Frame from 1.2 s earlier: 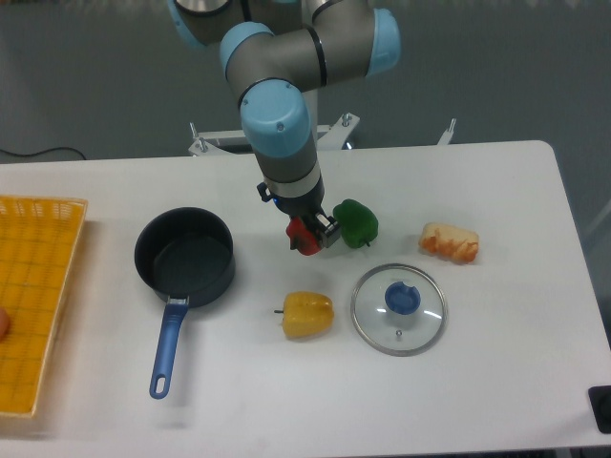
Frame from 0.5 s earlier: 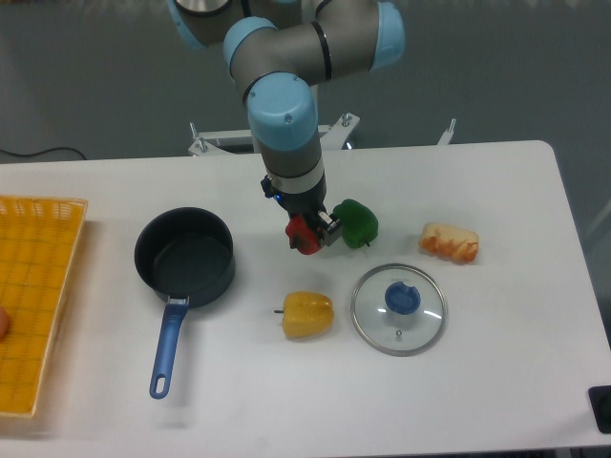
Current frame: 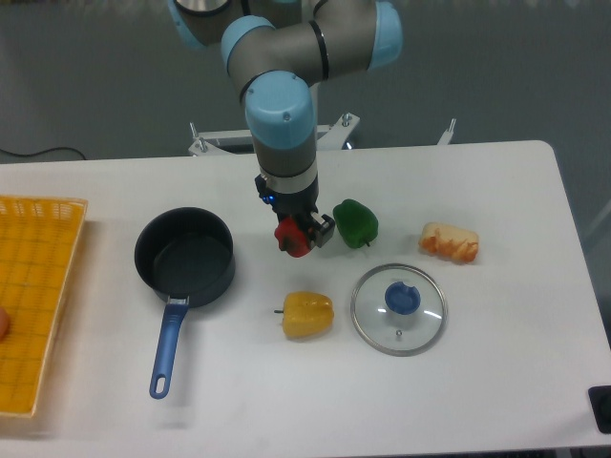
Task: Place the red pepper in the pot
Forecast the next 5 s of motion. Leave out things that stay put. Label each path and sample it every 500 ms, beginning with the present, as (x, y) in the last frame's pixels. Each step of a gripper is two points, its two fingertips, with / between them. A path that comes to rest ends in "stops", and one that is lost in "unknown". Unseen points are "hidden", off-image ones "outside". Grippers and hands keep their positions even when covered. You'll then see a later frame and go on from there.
red pepper: (294, 238) (260, 240) (224, 243) (197, 246) (182, 252) (183, 254) (184, 255) (184, 255) (185, 255) (186, 259) (188, 261)
gripper: (309, 242)/(290, 227) (272, 245)/(253, 230) (242, 245)/(222, 231) (207, 247)/(188, 232) (191, 259)/(174, 243) (191, 262)/(174, 246) (192, 262)/(174, 245) (194, 263)/(176, 246) (193, 263)/(174, 245) stops

